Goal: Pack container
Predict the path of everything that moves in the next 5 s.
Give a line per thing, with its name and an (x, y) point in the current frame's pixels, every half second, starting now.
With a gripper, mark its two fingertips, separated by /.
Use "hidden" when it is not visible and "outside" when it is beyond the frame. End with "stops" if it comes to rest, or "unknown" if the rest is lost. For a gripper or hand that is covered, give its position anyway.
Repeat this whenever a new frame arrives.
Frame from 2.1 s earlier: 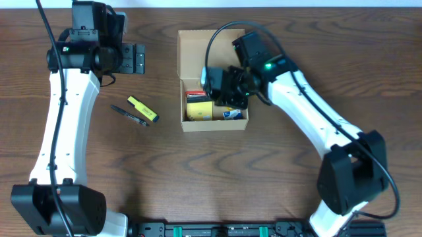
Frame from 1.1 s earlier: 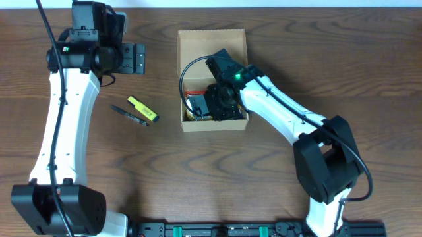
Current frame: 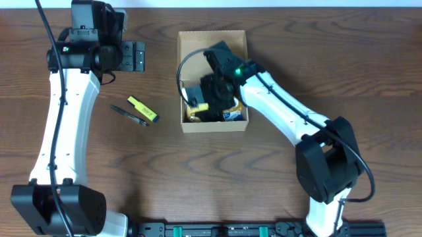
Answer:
yellow highlighter: (143, 109) (143, 109) (143, 109) (143, 109) (143, 109) (143, 109) (143, 109) (142, 98) (143, 74) (169, 82) (195, 90)
robot's left gripper: (108, 52)/(142, 56) (102, 64)/(138, 62) (123, 91)/(146, 81) (131, 105)/(149, 94) (134, 113)/(150, 102) (136, 110)/(148, 102) (138, 111)/(145, 106) (139, 111)/(144, 108) (147, 61)/(152, 62) (201, 72)/(202, 78) (206, 86)/(206, 91)
robot's right gripper: (209, 107)/(204, 88) (206, 60)/(213, 35) (253, 32)/(279, 12) (255, 43)/(281, 25) (250, 63)/(273, 49) (263, 65)/(289, 43) (266, 69)/(293, 45) (266, 69)/(293, 45) (269, 68)/(297, 45) (273, 68)/(303, 44) (273, 68)/(303, 44)

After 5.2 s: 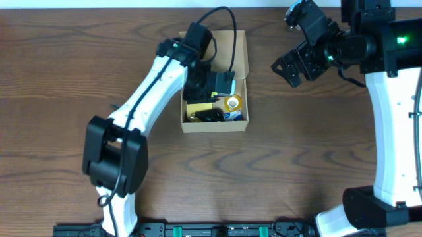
robot's left gripper: (209, 91)/(208, 96) (207, 96)/(206, 100) (209, 89)/(208, 100) (208, 91)/(208, 101) (199, 63)/(204, 84) (143, 79)/(158, 86) (135, 85)/(148, 76) (136, 104)/(144, 98) (125, 97)/(132, 90) (109, 123)/(121, 114) (116, 130)/(126, 119)

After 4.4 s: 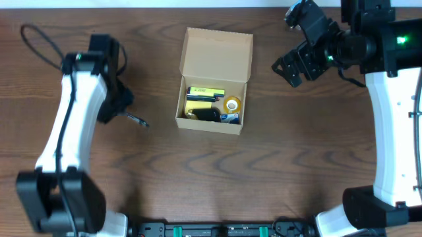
black pen: (130, 116) (130, 116) (130, 116) (130, 116) (129, 118) (131, 110) (136, 89) hidden hidden (212, 104) (210, 105)
robot's left gripper: (110, 117)/(121, 109) (114, 129)/(125, 118) (124, 124)/(131, 111) (129, 125)/(134, 115) (133, 127)/(134, 123) (135, 128)/(135, 127) (146, 86)/(146, 85) (188, 86)/(188, 85) (218, 93)/(218, 93) (219, 105)/(219, 105) (215, 112)/(215, 112)

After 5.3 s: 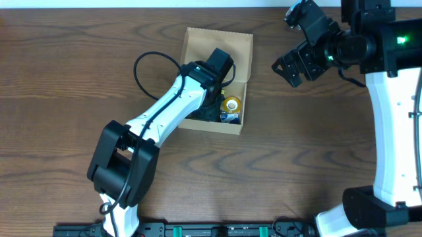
robot's left gripper: (212, 112)/(213, 111) (212, 109)/(212, 108) (212, 109)/(214, 105) (216, 80)/(216, 80) (184, 28)/(185, 27) (117, 19)/(117, 19) (138, 35)/(138, 35) (181, 54)/(182, 55) (193, 53)/(193, 53) (194, 47)/(194, 47) (189, 46)/(189, 46)
robot's right gripper: (274, 68)/(304, 44) (274, 68)/(304, 44) (274, 68)/(304, 44) (274, 68)/(304, 44) (274, 68)/(304, 44) (274, 68)/(304, 44) (274, 68)/(304, 44) (274, 65)/(304, 41) (267, 61)/(295, 36) (289, 51)/(289, 51) (283, 58)/(283, 58)

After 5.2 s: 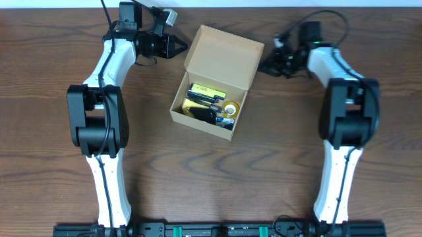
cardboard box with lid: (217, 82) (212, 80) (212, 80) (212, 82) (208, 88) (207, 92) (207, 95) (209, 98) (210, 102) stops
yellow highlighter: (208, 92) (205, 93) (205, 93) (205, 93) (201, 92) (197, 92) hidden hidden hidden hidden hidden
robot's left gripper: (186, 46)/(187, 46) (183, 57)/(183, 57) (183, 51)/(183, 51) (181, 43)/(182, 43) (176, 36)/(176, 36) (171, 46)/(171, 46) (177, 62)/(177, 62) (180, 77)/(180, 77) (188, 105)/(189, 105) (187, 119)/(187, 119) (180, 100)/(181, 100)
robot's right gripper: (259, 67)/(259, 67) (232, 48)/(232, 48) (233, 38)/(233, 38) (227, 38)/(227, 38) (217, 37)/(217, 37) (214, 48)/(214, 48) (231, 55)/(231, 55) (243, 71)/(243, 71) (238, 92)/(238, 92) (236, 104)/(236, 104) (238, 98)/(238, 98)

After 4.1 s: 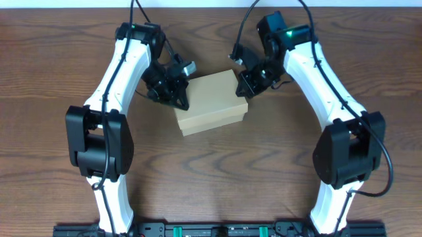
robot's left gripper: (187, 109)/(187, 110) (187, 120)/(188, 120) (164, 88)/(165, 88) (150, 113)/(151, 113) (166, 100)/(167, 100) (169, 92)/(170, 92) (151, 102)/(152, 102) (148, 134)/(149, 134) (152, 158)/(157, 159) (135, 159)/(163, 159) (98, 146)/(134, 143)
robot's right gripper: (238, 95)/(238, 95) (236, 105)/(236, 105) (242, 89)/(242, 89) (259, 91)/(259, 91) (249, 103)/(249, 103) (241, 111)/(241, 111) (255, 96)/(255, 96) (273, 101)/(273, 101) (271, 167)/(283, 161) (264, 172)/(291, 164) (264, 173)/(291, 164)

